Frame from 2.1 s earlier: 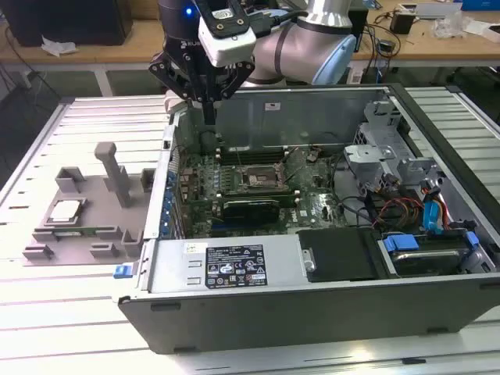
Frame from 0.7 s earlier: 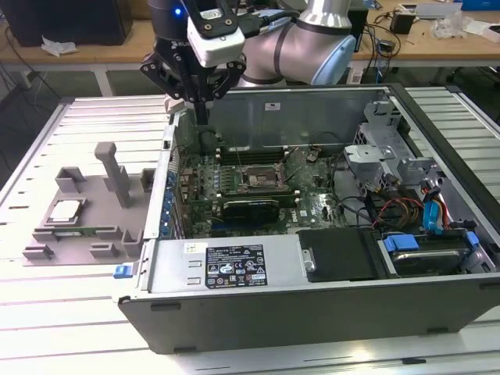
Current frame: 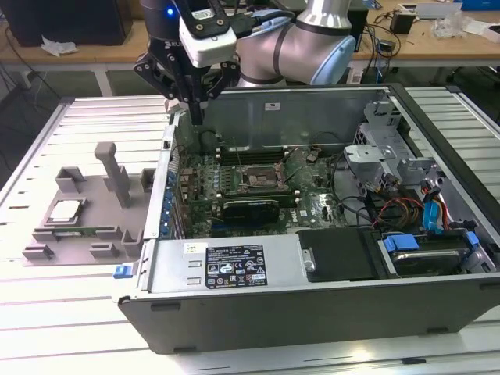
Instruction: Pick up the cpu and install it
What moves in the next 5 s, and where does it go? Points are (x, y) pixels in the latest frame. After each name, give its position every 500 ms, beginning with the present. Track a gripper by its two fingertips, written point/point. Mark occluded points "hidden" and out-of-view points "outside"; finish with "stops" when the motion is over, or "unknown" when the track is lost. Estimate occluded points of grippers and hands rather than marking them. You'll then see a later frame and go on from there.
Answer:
gripper: (200, 122)/(199, 122) (194, 122)/(194, 122) (189, 122)/(189, 122) (184, 122)/(184, 122) (178, 122)/(178, 122) (174, 122)/(174, 122) (170, 123)/(170, 123) (165, 123)/(164, 123) (161, 123)/(161, 123) (158, 123)/(157, 123) (153, 123)/(152, 123)

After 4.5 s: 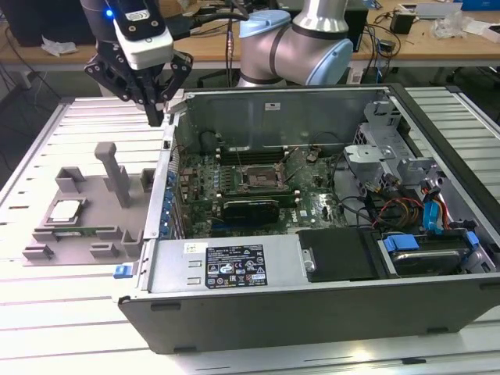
gripper: (158, 123)/(157, 123) (153, 123)/(152, 123) (147, 123)/(147, 123) (141, 123)/(140, 123) (131, 123)/(131, 123) (116, 124)/(116, 124) (102, 124)/(102, 124) (93, 124)/(92, 124) (83, 129)/(82, 129) (74, 136)/(73, 136) (67, 140)/(67, 140)

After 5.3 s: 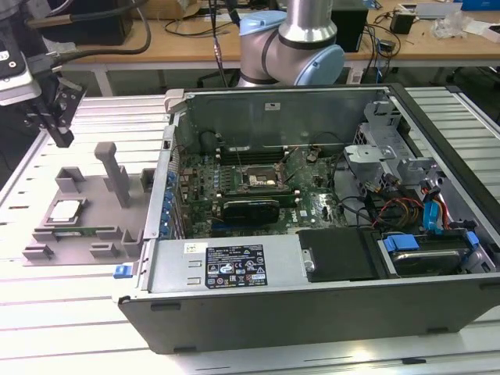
gripper: (66, 142)/(66, 142) (65, 145)/(65, 145) (65, 150)/(64, 150) (64, 155)/(63, 155) (62, 159)/(62, 159) (63, 163)/(63, 163) stops

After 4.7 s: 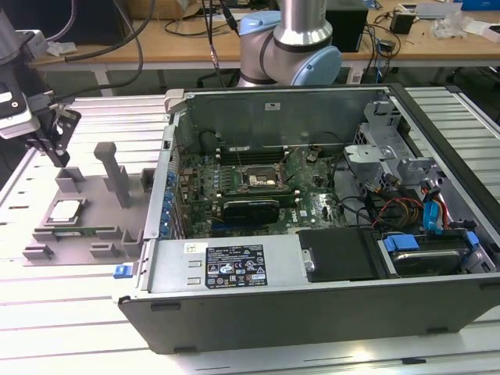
gripper: (62, 162)/(62, 162) (59, 165)/(59, 165) (56, 170)/(56, 170) (56, 176)/(56, 176) (57, 182)/(56, 182) (56, 190)/(56, 190) (58, 197)/(57, 197) (60, 201)/(60, 201) (63, 206)/(63, 206) stops

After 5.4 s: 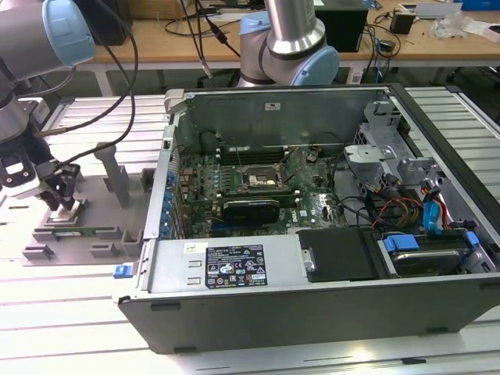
gripper: (66, 205)/(58, 205) (73, 204)/(51, 205) (75, 204)/(48, 204) (77, 206)/(50, 207) stops

